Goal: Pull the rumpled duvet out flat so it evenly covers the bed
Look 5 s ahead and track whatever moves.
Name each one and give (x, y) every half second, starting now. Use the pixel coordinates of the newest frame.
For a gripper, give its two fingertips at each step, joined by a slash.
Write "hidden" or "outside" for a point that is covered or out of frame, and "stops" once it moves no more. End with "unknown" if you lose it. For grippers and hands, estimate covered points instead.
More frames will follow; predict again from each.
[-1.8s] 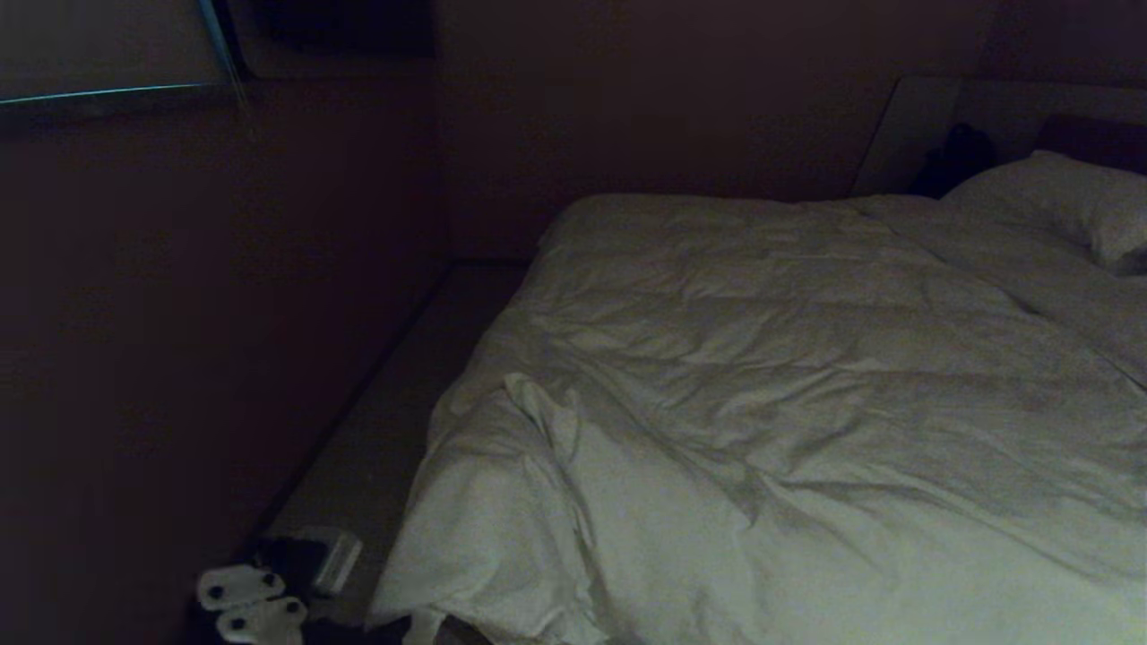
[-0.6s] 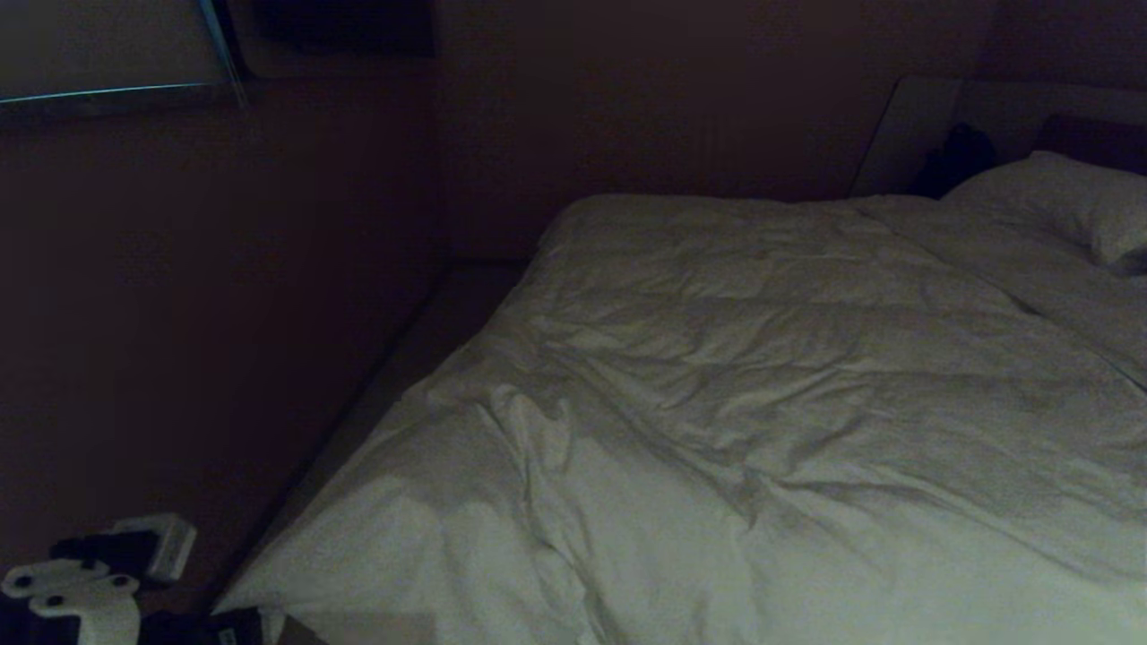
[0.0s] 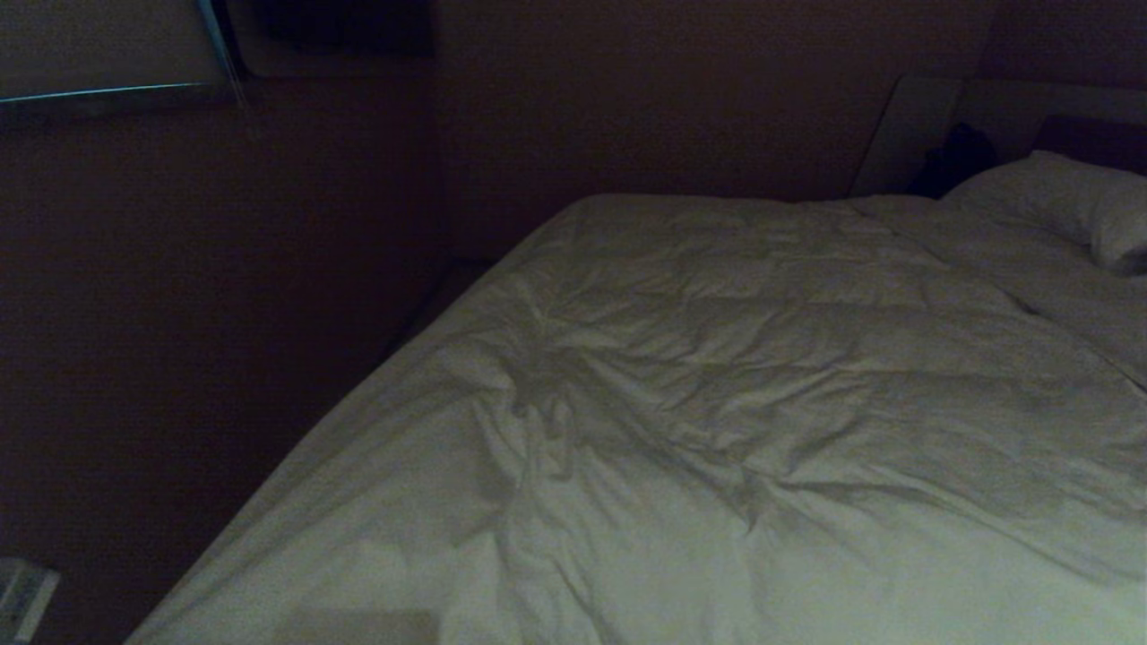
white duvet: (738, 443) (731, 443) (726, 443) (717, 443) (721, 443) (728, 443) (751, 446) (774, 443) (794, 441) stops
robot's left gripper: (165, 630)/(170, 630) outside (111, 615)/(117, 615) (86, 539)/(93, 538) (68, 527)/(75, 526) (75, 534)/(82, 532) (48, 557)/(108, 542) (7, 575)/(129, 550) (13, 557)/(150, 532) (42, 543)/(96, 537) (58, 559)/(62, 559)

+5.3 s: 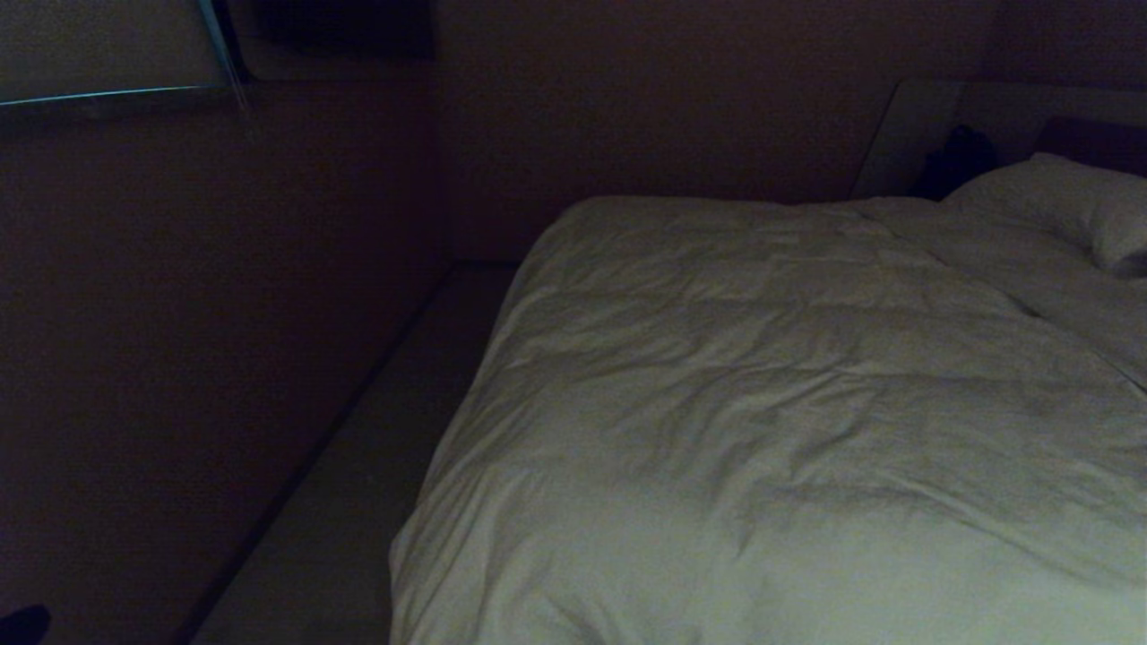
robot's left gripper: (50, 590)/(54, 591) (50, 639)/(53, 641) outside outside outside outside outside stops

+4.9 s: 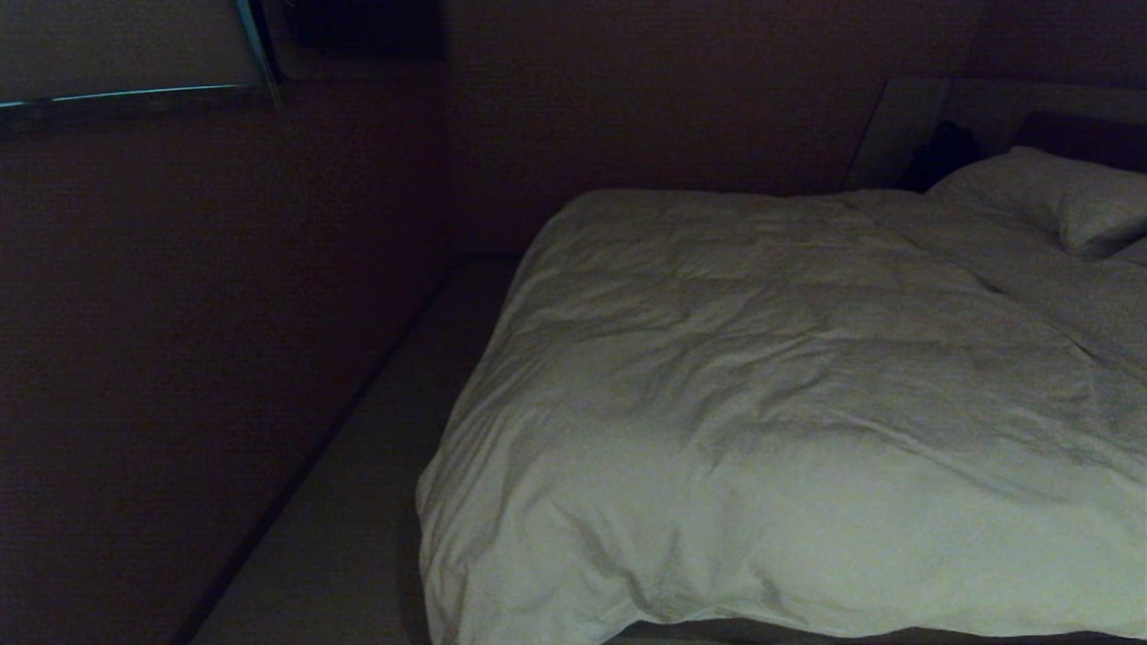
white duvet: (785, 426) (783, 410) (781, 393) (780, 382) (789, 380) (813, 375) (830, 373) stops

